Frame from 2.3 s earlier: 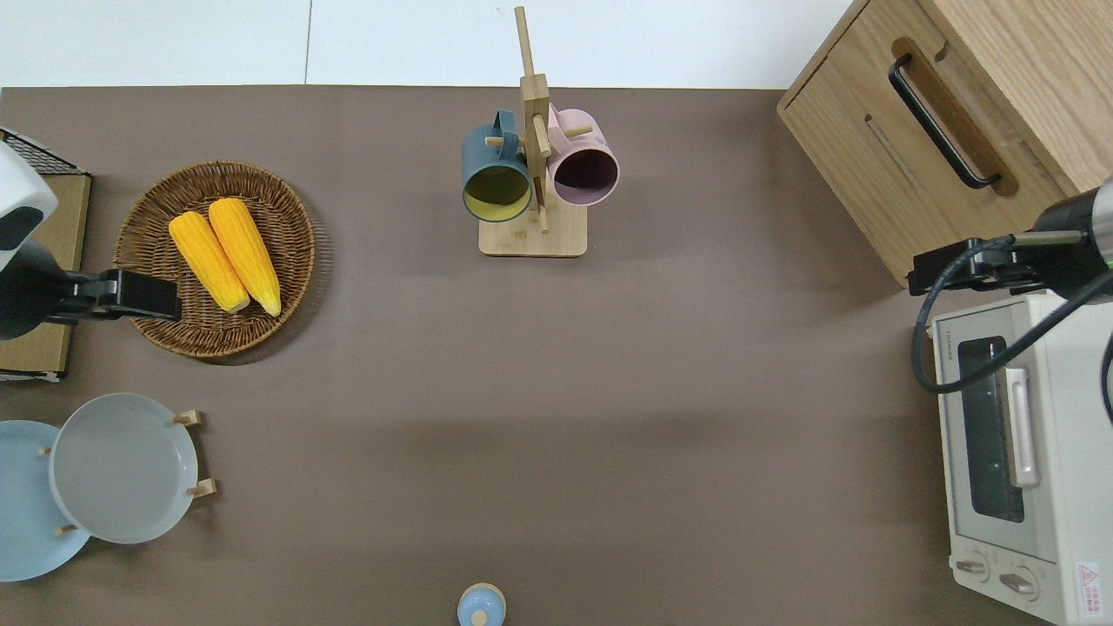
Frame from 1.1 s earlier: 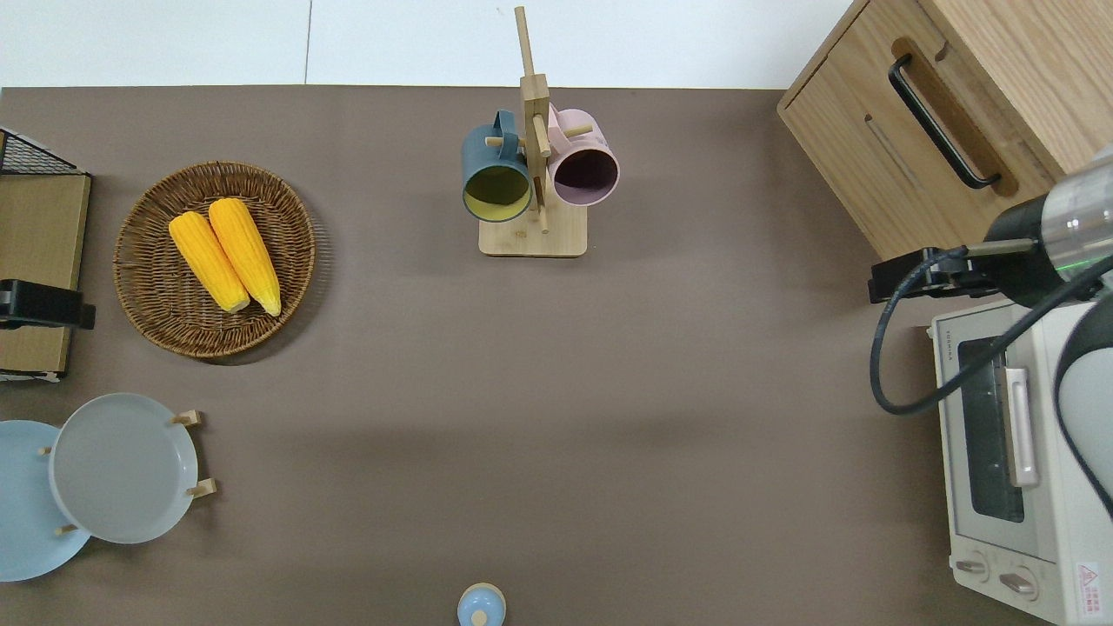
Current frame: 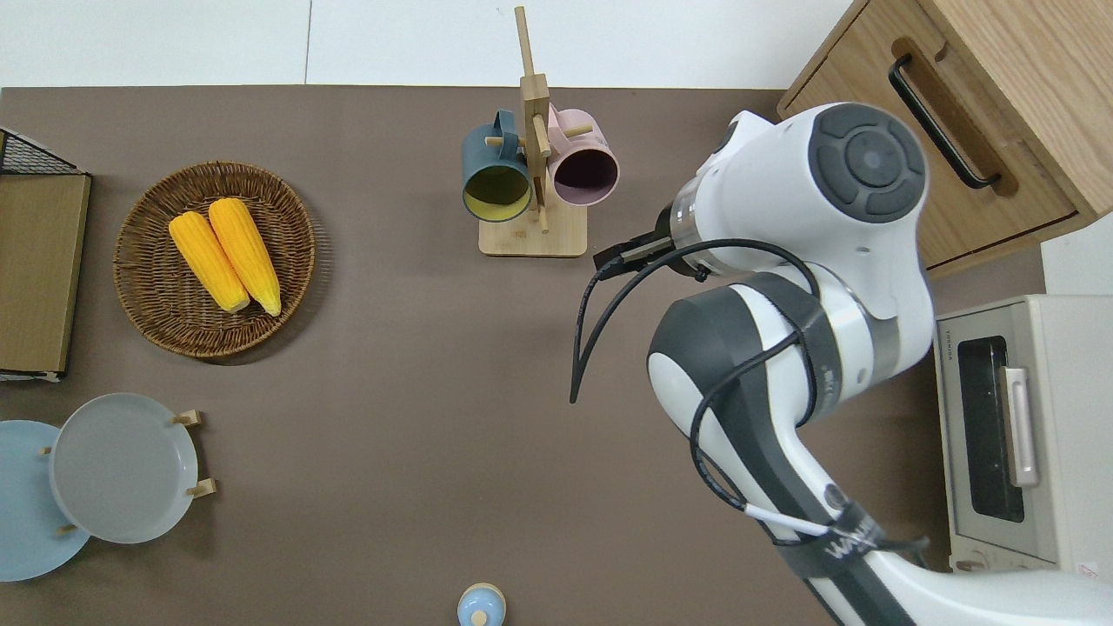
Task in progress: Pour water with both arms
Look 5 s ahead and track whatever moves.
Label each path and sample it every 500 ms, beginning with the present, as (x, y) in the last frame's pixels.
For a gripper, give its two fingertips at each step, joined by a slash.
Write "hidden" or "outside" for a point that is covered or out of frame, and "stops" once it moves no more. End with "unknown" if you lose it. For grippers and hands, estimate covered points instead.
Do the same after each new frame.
pink mug: (583, 158) (583, 158) (583, 158) (583, 158) (583, 158) (582, 156) (580, 152) (578, 148) (581, 144) (608, 130) (634, 118)
right gripper: (602, 275)/(595, 257) (576, 234)/(568, 218) (582, 210)/(575, 189) (589, 199)/(584, 178) (596, 194)/(591, 175) (599, 190)/(594, 173) (597, 188)/(592, 172) (595, 186)/(590, 170) (596, 184)/(591, 169) (627, 171)/(621, 156) (656, 159)/(650, 144)

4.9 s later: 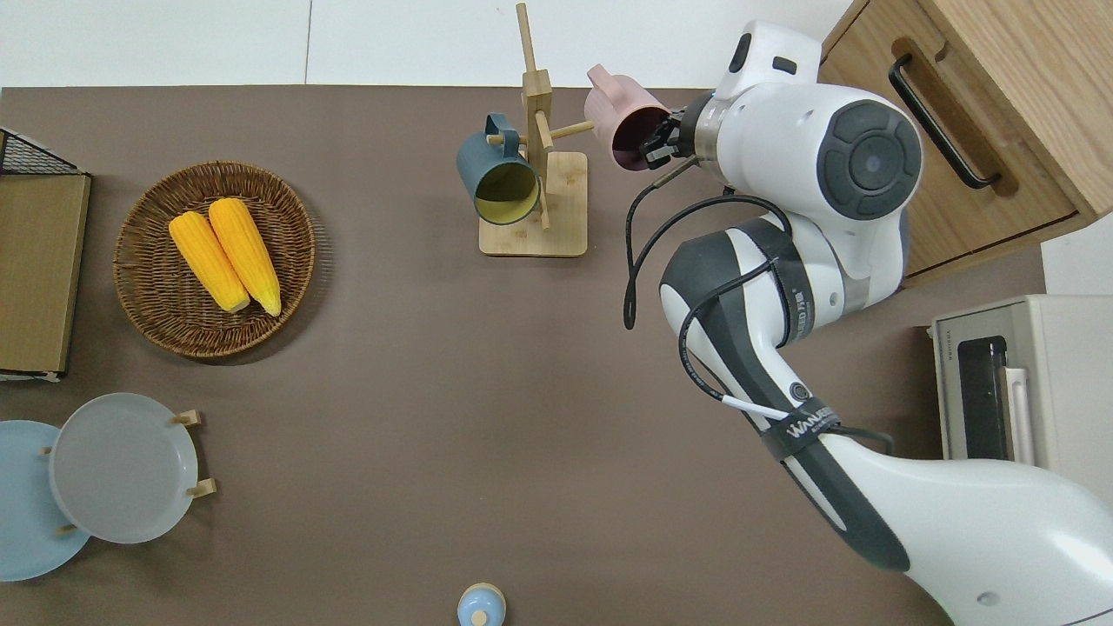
pink mug: (628, 120) (654, 116) (703, 127) (723, 191) (683, 274) (573, 324) (501, 355) (441, 378) (430, 374) stops
white and steel bottle: hidden hidden hidden (26, 270) (72, 300) (130, 336) (195, 373) (248, 404) (256, 408) (271, 414) (303, 423)
left gripper: outside outside outside (40, 279)/(42, 240) (112, 320)/(117, 291) (167, 367)/(183, 339) (217, 410)/(245, 379) (259, 446)/(295, 413) (266, 450)/(303, 417) (281, 455)/(319, 423) (309, 465)/(353, 436)
right gripper: (649, 162)/(643, 146) (676, 154)/(671, 138) (725, 163)/(720, 148) (746, 218)/(739, 204) (710, 292)/(700, 282) (605, 334)/(590, 331) (531, 362)/(516, 360) (471, 383)/(455, 381) (461, 376)/(442, 376) (465, 362)/(450, 354) (500, 332)/(503, 300)

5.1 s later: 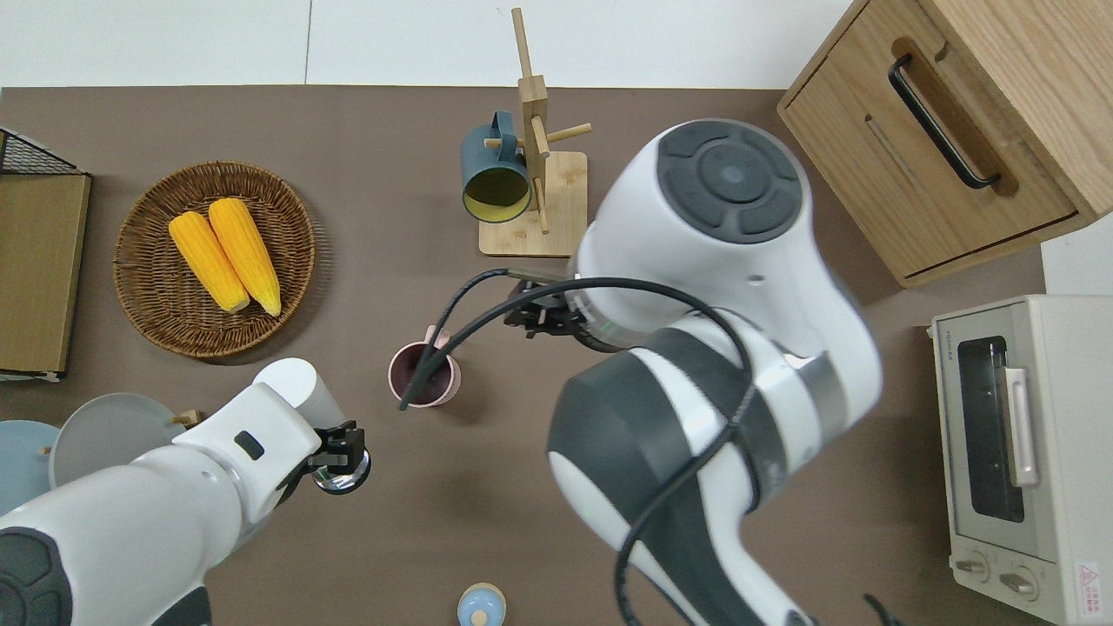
white and steel bottle: (311, 426) (360, 455) (380, 466) (396, 455) (401, 449) (405, 450) (407, 448) (409, 445) (405, 450) stops
left gripper: (317, 468)/(362, 440) (361, 487)/(410, 472) (377, 493)/(426, 484) (382, 473)/(436, 469) (381, 465)/(440, 465) (382, 464)/(441, 466) (382, 459)/(443, 462) (381, 455)/(443, 458) (377, 460)/(441, 464) stops
right gripper: (510, 323)/(517, 285) (669, 295)/(676, 262) (848, 285)/(850, 259) (891, 295)/(894, 269) (892, 297)/(896, 271) (886, 299)/(889, 273) stops

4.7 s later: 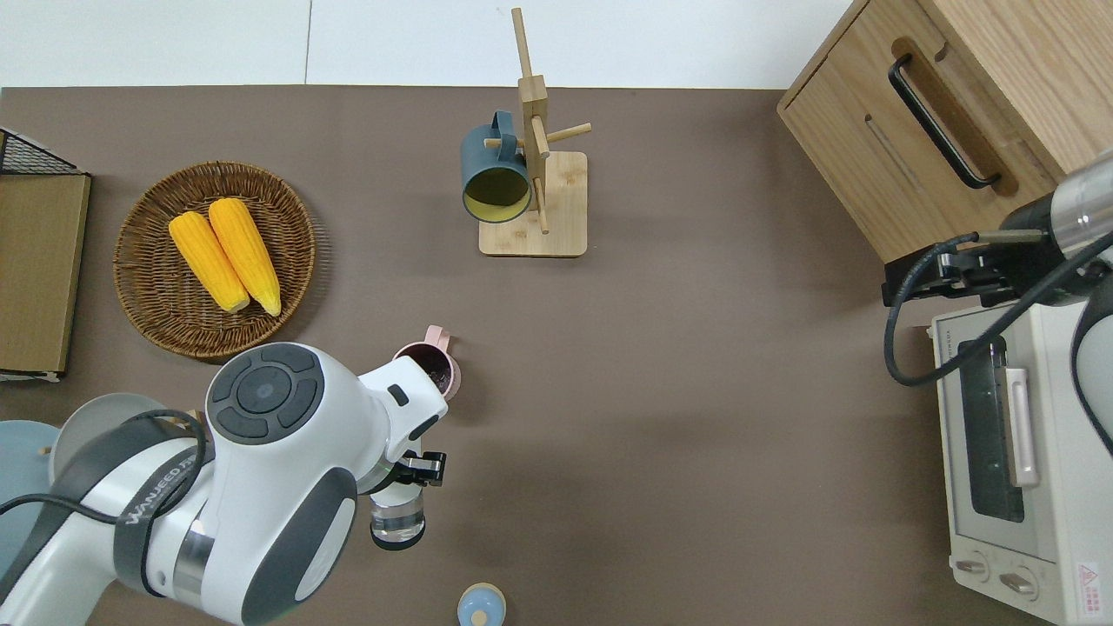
white and steel bottle: (402, 456) (402, 455) (402, 450) (401, 450) (400, 450) (400, 452) (400, 452) (402, 451) (408, 443) (406, 451) (376, 441)
left gripper: (374, 464)/(438, 469) (374, 464)/(438, 469) (374, 459)/(438, 464) (373, 460)/(438, 465) (372, 461)/(438, 466) (372, 463)/(438, 468) (372, 463)/(438, 468) (376, 462)/(442, 467) (383, 454)/(447, 457) (384, 465)/(444, 465) (365, 461)/(418, 453)

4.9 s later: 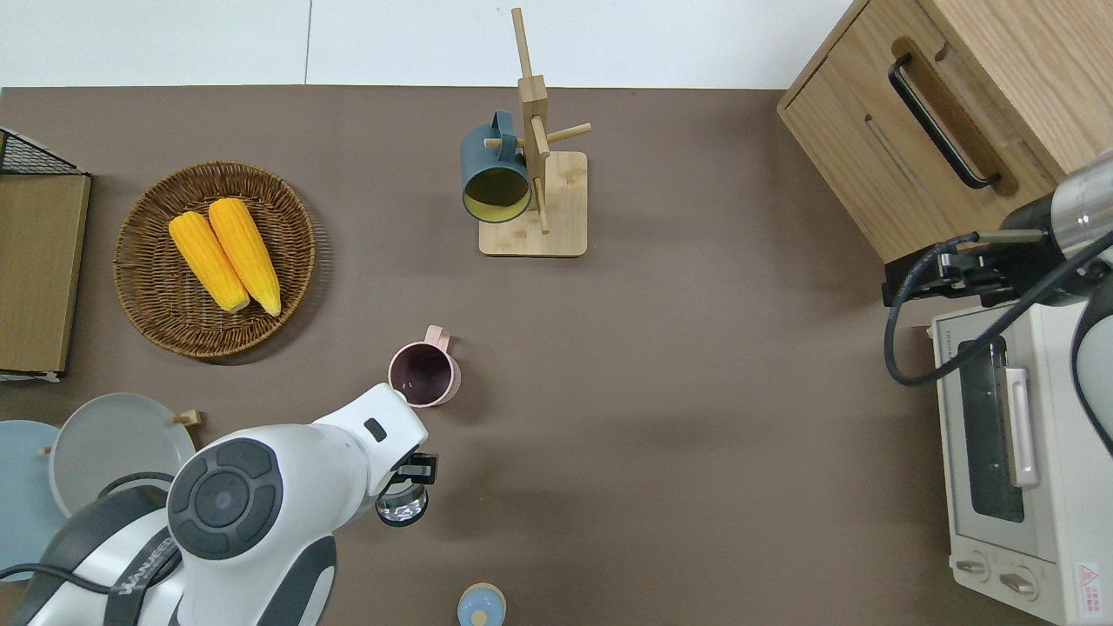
white and steel bottle: (391, 454) (327, 401) (170, 290) hidden hidden hidden hidden hidden hidden hidden hidden
left gripper: (376, 471)/(431, 468) (329, 430)/(376, 410) (203, 327)/(228, 294) outside outside outside outside outside outside outside outside

